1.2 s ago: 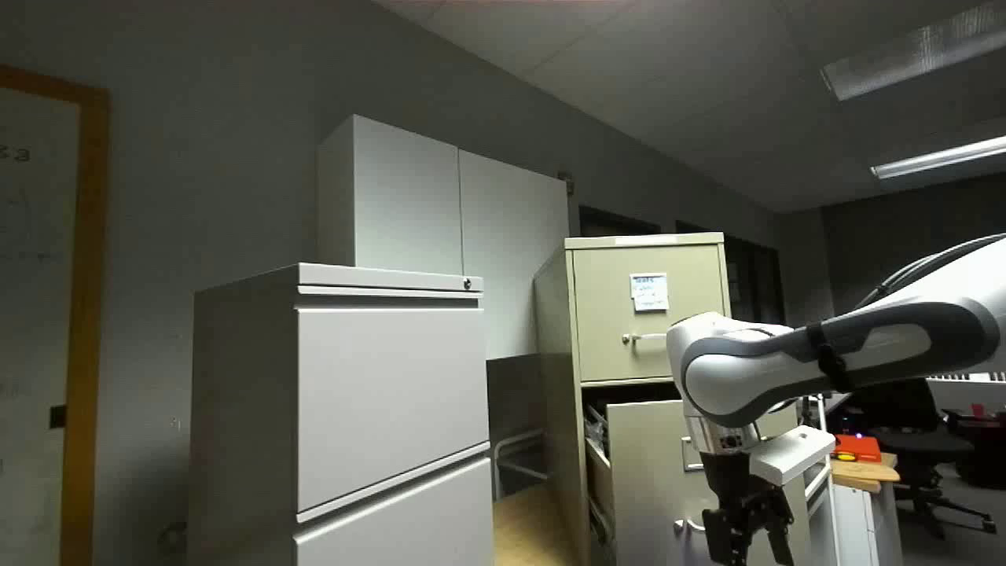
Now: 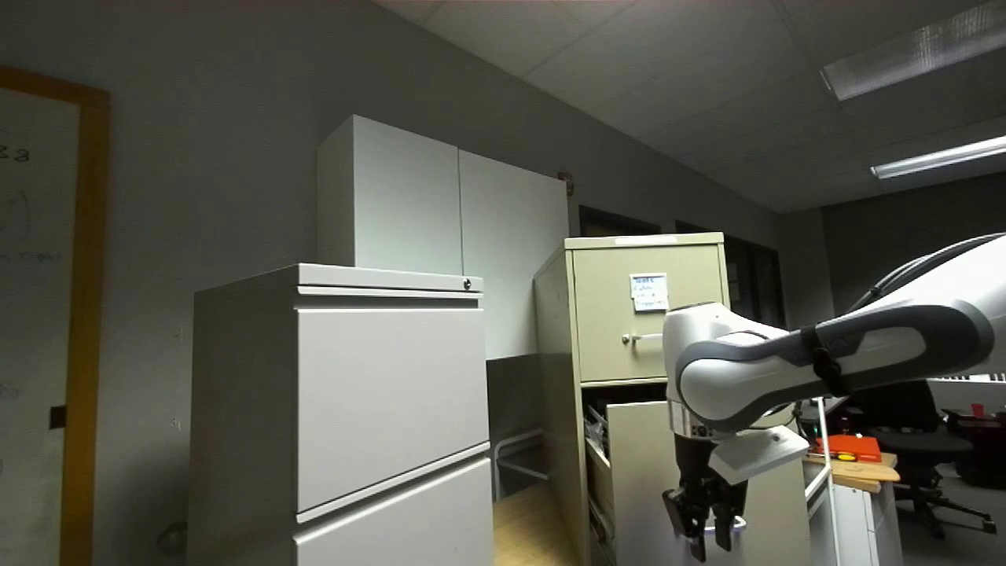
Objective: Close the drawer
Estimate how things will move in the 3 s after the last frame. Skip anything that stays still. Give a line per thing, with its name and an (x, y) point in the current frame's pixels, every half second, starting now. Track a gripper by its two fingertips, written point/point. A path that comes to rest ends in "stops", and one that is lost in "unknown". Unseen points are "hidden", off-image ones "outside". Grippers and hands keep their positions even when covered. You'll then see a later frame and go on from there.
beige filing cabinet drawer: (696, 489) (696, 488) (693, 486) (683, 473) (673, 463) (665, 456) (663, 454)
gripper: (726, 548)/(701, 559) (643, 491)/(643, 491) (632, 462)/(632, 463) (644, 446)/(644, 446) (634, 438)/(634, 438) (626, 432)/(626, 432) (625, 431)/(625, 431)

